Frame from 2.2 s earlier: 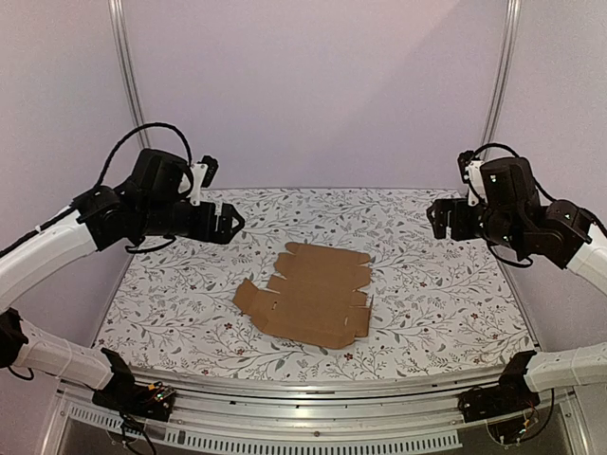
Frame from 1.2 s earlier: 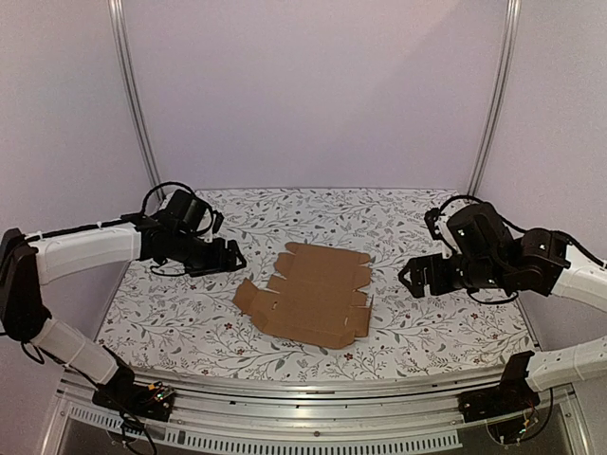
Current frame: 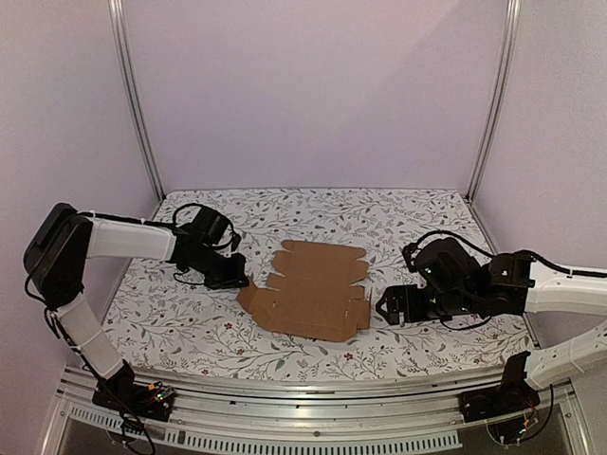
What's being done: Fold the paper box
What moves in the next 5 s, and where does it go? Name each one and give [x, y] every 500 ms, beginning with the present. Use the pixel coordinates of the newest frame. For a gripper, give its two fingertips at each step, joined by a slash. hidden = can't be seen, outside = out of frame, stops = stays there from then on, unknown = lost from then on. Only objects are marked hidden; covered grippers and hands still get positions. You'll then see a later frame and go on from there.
brown cardboard box blank: [312, 291] [302, 292] [300, 287] [312, 282] [320, 285] [322, 286] [323, 283] [324, 271] [320, 241] [318, 264] [328, 312]
robot's left gripper: [246, 283]/[247, 283] [233, 292]/[234, 292] [236, 301]/[237, 300] [252, 292]/[253, 292] [259, 300]/[260, 299] [266, 307]/[267, 307] [268, 310]/[268, 309] [248, 303]/[271, 289] [209, 236]/[242, 228] [174, 195]/[210, 195] [176, 192]/[211, 197]
robot's right gripper: [377, 308]/[412, 305] [369, 305]/[404, 307] [349, 306]/[378, 314] [351, 310]/[372, 321] [351, 313]/[367, 327] [357, 314]/[365, 323] [363, 313]/[364, 315] [361, 294]/[361, 294] [365, 245]/[365, 245] [371, 239]/[371, 239] [373, 285]/[373, 285]

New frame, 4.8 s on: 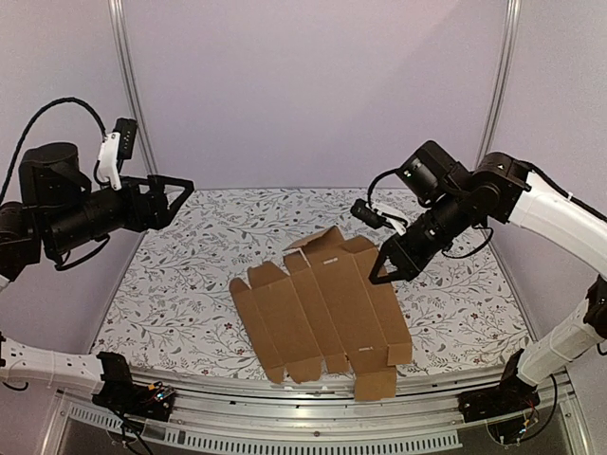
brown cardboard box blank: [326, 311] [331, 313] [335, 316] [335, 319] [335, 325] [333, 329] [330, 329] [330, 328] [323, 327] [319, 325] [318, 323]
robot's left gripper: [162, 186]/[196, 187] [197, 204]/[235, 214] [214, 218]/[253, 231] [230, 264]/[267, 279] [250, 267]/[283, 280] [258, 268]/[294, 284] [271, 272]/[290, 281] [275, 274]/[276, 274] [261, 279]/[262, 279] [254, 280]/[255, 280] [251, 281]/[252, 282]
robot's right gripper: [373, 280]/[373, 280] [374, 269]/[374, 269] [357, 255]/[357, 255] [338, 259]/[338, 259] [340, 270]/[340, 270] [340, 273]/[340, 273] [339, 271]/[339, 271] [340, 273]/[340, 272] [342, 289]/[350, 271] [350, 278]/[361, 250] [355, 270]/[363, 248]

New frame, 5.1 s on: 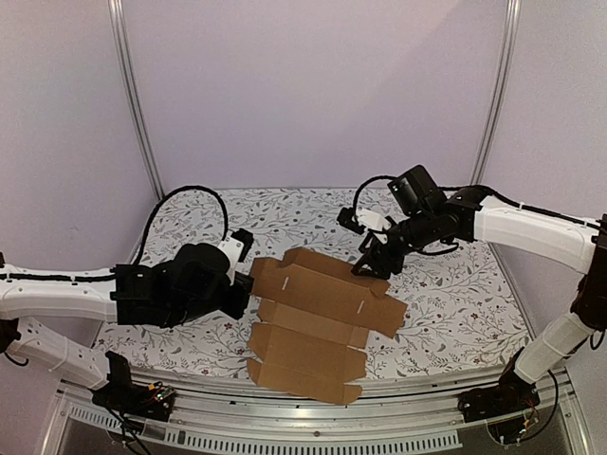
robot's left gripper: [251, 281]/[252, 281] [252, 280]/[253, 280] [254, 280]/[254, 281] [237, 260]/[266, 271] [253, 247]/[253, 247] [272, 262]/[272, 262] [283, 276]/[284, 276] [293, 276]/[294, 276] [295, 268]/[296, 268] [285, 274]/[286, 274] [269, 280]/[269, 280]
robot's right gripper: [353, 272]/[360, 252] [352, 277]/[356, 264] [354, 276]/[354, 276] [353, 281]/[353, 281] [353, 289]/[353, 289] [353, 286]/[353, 286] [351, 284]/[351, 284] [348, 285]/[349, 285] [345, 285]/[345, 285] [348, 282]/[348, 282] [351, 281]/[351, 281]

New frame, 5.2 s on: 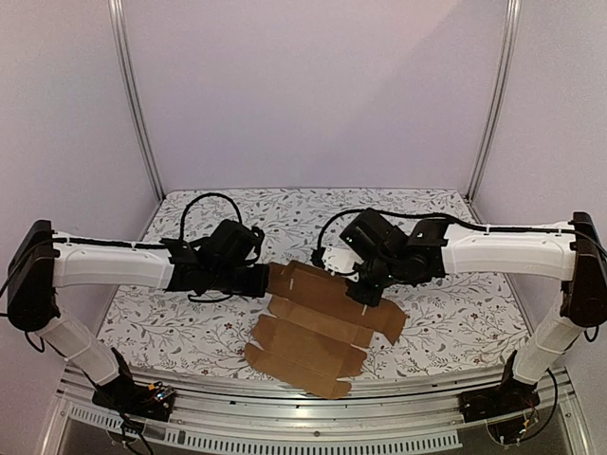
brown cardboard box blank: [319, 324] [320, 315] [322, 300] [318, 298] [314, 300] [312, 296] [309, 289] [310, 283] [313, 284] [321, 305] [328, 325]
robot's left gripper: [265, 282]/[266, 282] [259, 290]/[260, 290] [254, 280]/[255, 280] [243, 266]/[244, 266] [245, 266]/[246, 266] [254, 270]/[254, 270] [259, 269]/[259, 269] [263, 268]/[264, 268] [258, 267]/[259, 267] [236, 267]/[237, 267] [233, 271]/[234, 271]
robot's right gripper: [350, 284]/[350, 284] [354, 280]/[354, 280] [363, 270]/[364, 270] [364, 269]/[364, 269] [366, 271]/[366, 271] [364, 268]/[364, 268] [363, 263]/[363, 263] [361, 262]/[361, 262] [364, 259]/[364, 259] [363, 269]/[363, 269] [358, 277]/[358, 277]

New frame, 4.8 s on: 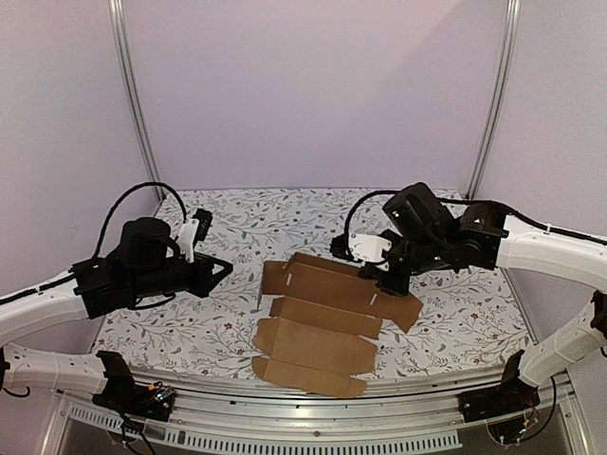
brown cardboard box blank: [326, 320] [330, 331] [332, 335] [332, 339] [332, 340] [332, 341] [332, 343] [333, 345] stops
robot's left gripper: [231, 267]/[231, 268] [239, 280]/[240, 280] [254, 291]/[255, 291] [267, 290]/[268, 290] [276, 293]/[276, 293] [278, 302]/[279, 302] [278, 308]/[279, 308] [279, 311]/[279, 311] [277, 319]/[280, 320] [275, 318]/[284, 321] [275, 322]/[285, 326]
robot's right gripper: [360, 275]/[360, 275] [353, 285]/[353, 285] [354, 289]/[354, 289] [354, 293]/[354, 293] [353, 292]/[353, 292] [351, 295]/[351, 295] [347, 298]/[347, 298] [348, 304]/[348, 304] [348, 306]/[348, 306] stops

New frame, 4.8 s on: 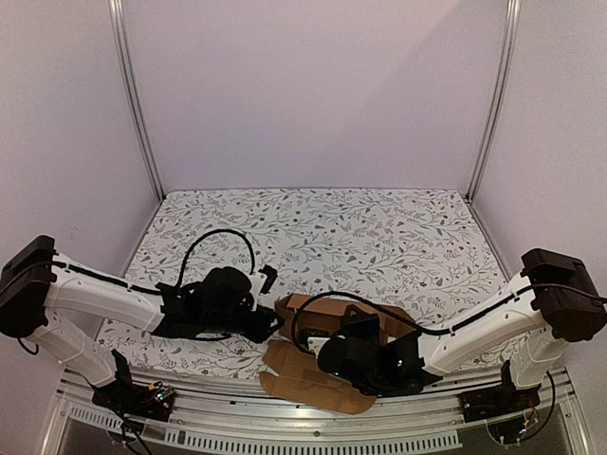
brown cardboard box blank: [334, 349] [334, 351] [334, 349] [333, 350] [334, 353] [337, 351] [341, 350] [344, 340] stops
robot's left gripper: [275, 318]/[283, 322] [278, 320]/[290, 326] [280, 318]/[293, 324] [292, 317]/[299, 320] [297, 316]/[299, 317] [305, 309]/[306, 310] [319, 304]/[321, 305] [322, 296]/[323, 297] [324, 298]/[325, 299] [322, 297]/[324, 299] [318, 298]/[323, 302]
robot's right gripper: [349, 308]/[349, 308] [349, 312]/[349, 312] [349, 312]/[349, 312] [351, 316]/[351, 316] [347, 327]/[348, 314] [337, 326]/[353, 287] [354, 291]/[376, 261] [359, 274]/[363, 271] [342, 282]/[342, 282] [332, 282]/[332, 282] [327, 282]/[327, 282]

